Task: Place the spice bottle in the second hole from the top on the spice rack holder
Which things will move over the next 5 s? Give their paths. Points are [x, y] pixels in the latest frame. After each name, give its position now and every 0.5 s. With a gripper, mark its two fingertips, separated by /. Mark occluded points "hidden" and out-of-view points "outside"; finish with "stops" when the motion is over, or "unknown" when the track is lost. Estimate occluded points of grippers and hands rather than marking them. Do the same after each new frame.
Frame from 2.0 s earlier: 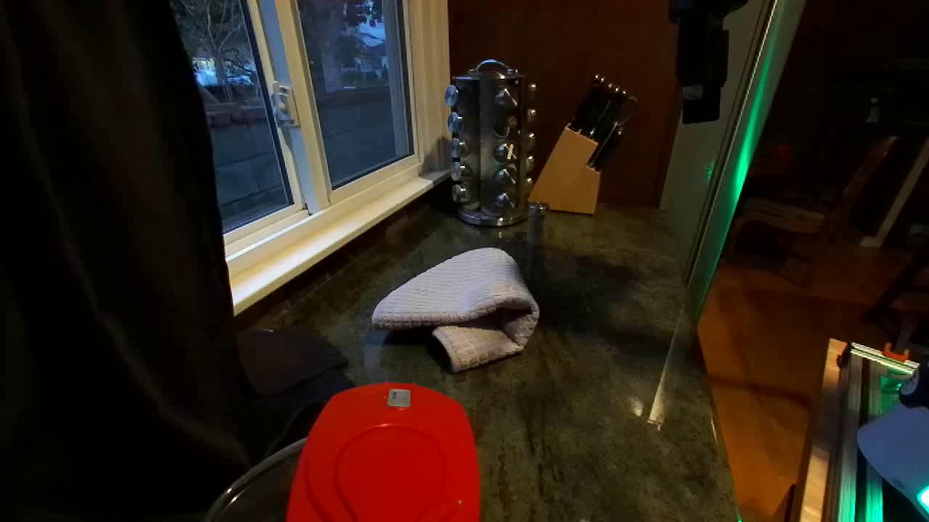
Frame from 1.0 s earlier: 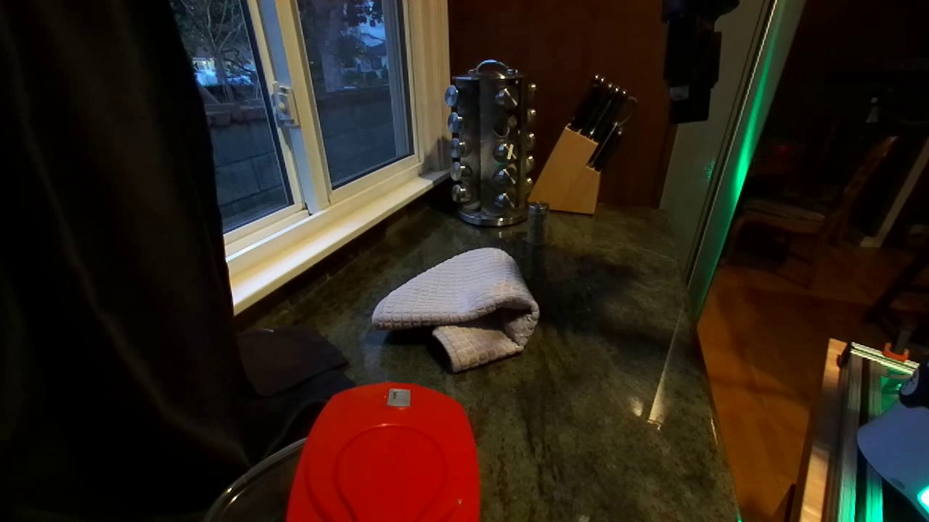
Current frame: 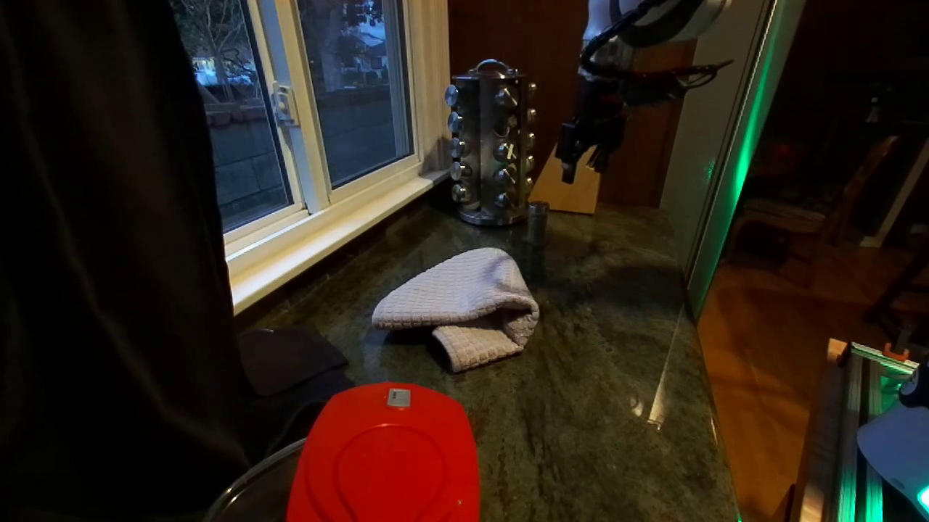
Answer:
small spice bottle with silver cap: [536, 223] [536, 223] [536, 223] [536, 223] [536, 223] [536, 223] [536, 223] [536, 223] [531, 211] [517, 171] [514, 132]
gripper: [599, 172]/[570, 182] [582, 192]/[550, 201] [574, 189]/[542, 197] [568, 191]/[536, 200] [565, 198]/[532, 207] [557, 200]/[524, 209] [556, 206]/[523, 214] [553, 215]/[533, 221] [550, 208]/[533, 213] [536, 169]/[520, 173] [532, 129]/[516, 128]

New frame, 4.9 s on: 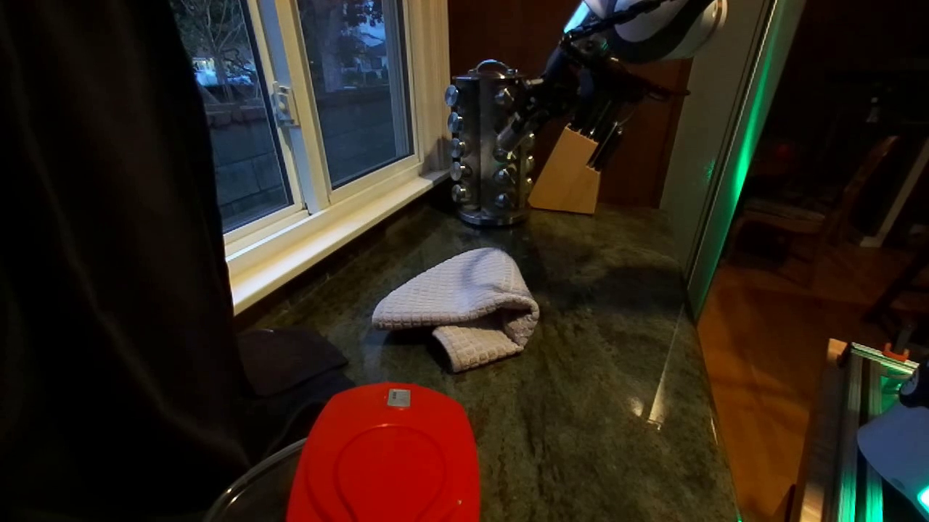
small spice bottle with silver cap: [512, 132] [521, 129] [524, 123] [533, 116] [523, 120] [519, 122] [515, 123] stops
gripper: [533, 132]/[516, 132] [540, 132]/[524, 131] [543, 125]/[527, 124] [549, 120]/[533, 119] [539, 125]/[523, 124] [535, 127]/[519, 125] [531, 127]/[515, 126] stops

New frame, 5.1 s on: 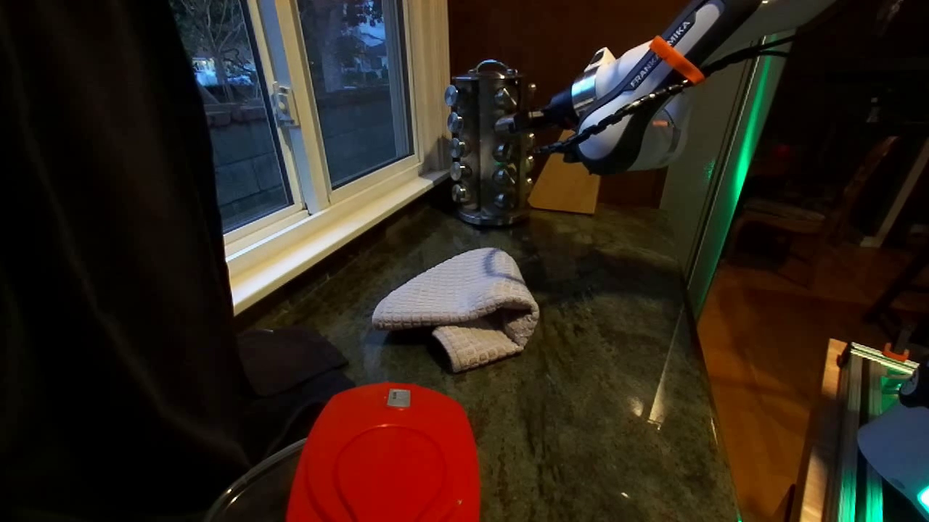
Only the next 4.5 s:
gripper: [526, 128]/[510, 129] [523, 129]/[507, 131] [521, 129]/[505, 132] [513, 129]/[498, 132] [507, 129]/[492, 132] [517, 125]/[488, 132] [531, 143]/[503, 151] [563, 173]/[539, 183] [583, 154]/[557, 165] [635, 99]/[608, 106]

